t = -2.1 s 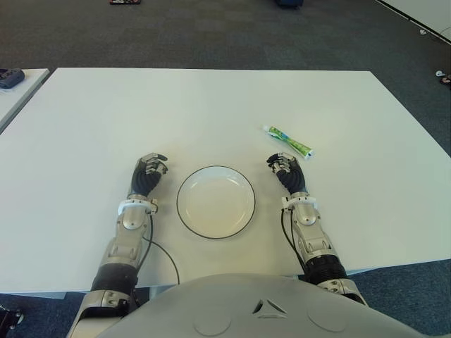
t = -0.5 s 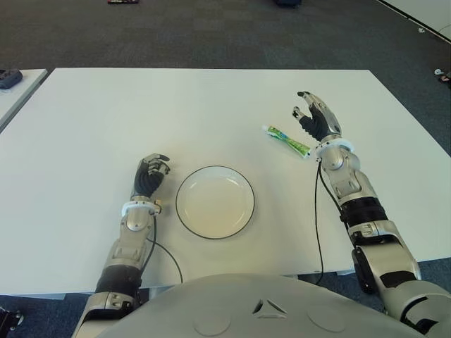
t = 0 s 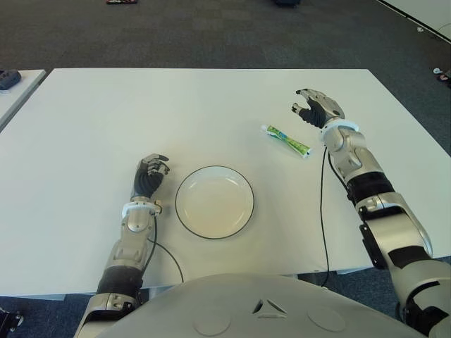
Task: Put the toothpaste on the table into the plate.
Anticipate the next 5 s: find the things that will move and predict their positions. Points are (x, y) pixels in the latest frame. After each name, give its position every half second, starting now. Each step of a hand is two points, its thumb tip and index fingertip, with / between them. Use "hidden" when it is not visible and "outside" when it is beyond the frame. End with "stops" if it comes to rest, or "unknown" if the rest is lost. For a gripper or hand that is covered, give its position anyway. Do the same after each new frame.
left robot hand: (166, 173)/(168, 160) (166, 174)/(170, 160) (166, 174)/(169, 160) (166, 175)/(169, 161) (165, 176)/(168, 161) (165, 176)/(168, 162) (163, 178)/(166, 164) (159, 179)/(161, 165) (156, 179)/(159, 165) (154, 179)/(156, 165) (153, 179)/(155, 165)
right robot hand: (294, 106)/(296, 92) (292, 111)/(295, 98) (285, 125)/(287, 113) (278, 139)/(280, 126) (275, 144)/(278, 132) (272, 148)/(276, 134) (274, 149)/(277, 134) (274, 149)/(279, 134) (275, 149)/(280, 133) (278, 148)/(281, 133) (284, 145)/(284, 133)

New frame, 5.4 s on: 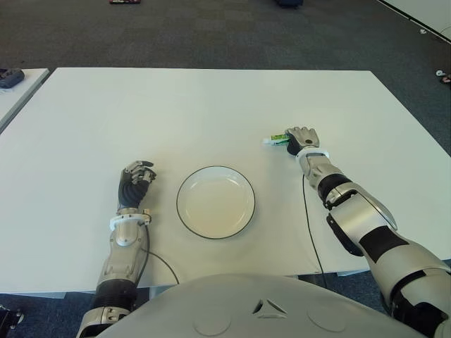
green toothpaste tube: (290, 140) (285, 134) (281, 127) (277, 120) (258, 127) (240, 134) (221, 140) (214, 175) (211, 201) (215, 205) (219, 208)
right robot hand: (289, 142)/(286, 132) (284, 137)/(282, 126) (279, 131)/(278, 119) (274, 125)/(274, 113) (256, 133)/(253, 120) (239, 140)/(232, 128) (221, 148)/(211, 136) (216, 179)/(204, 170) (214, 204)/(199, 197) (219, 208)/(199, 198) (224, 212)/(199, 198)

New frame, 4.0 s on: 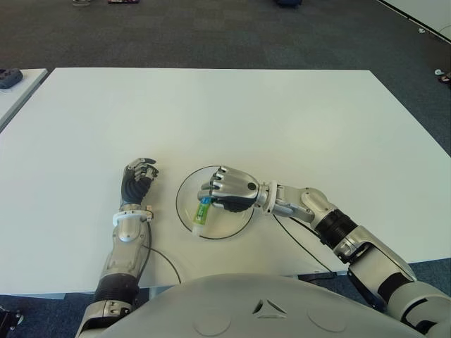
green toothpaste tube: (211, 201) (215, 205) (219, 208) stops
right robot hand: (214, 204)/(199, 197) (219, 208)/(199, 198) (224, 212)/(199, 198) (223, 205)/(198, 185) (220, 195)/(197, 167) (218, 184)/(196, 150) (237, 167)/(220, 138) (259, 153)/(249, 132) (282, 138)/(278, 126) (290, 147)/(285, 139) (292, 157)/(287, 151)

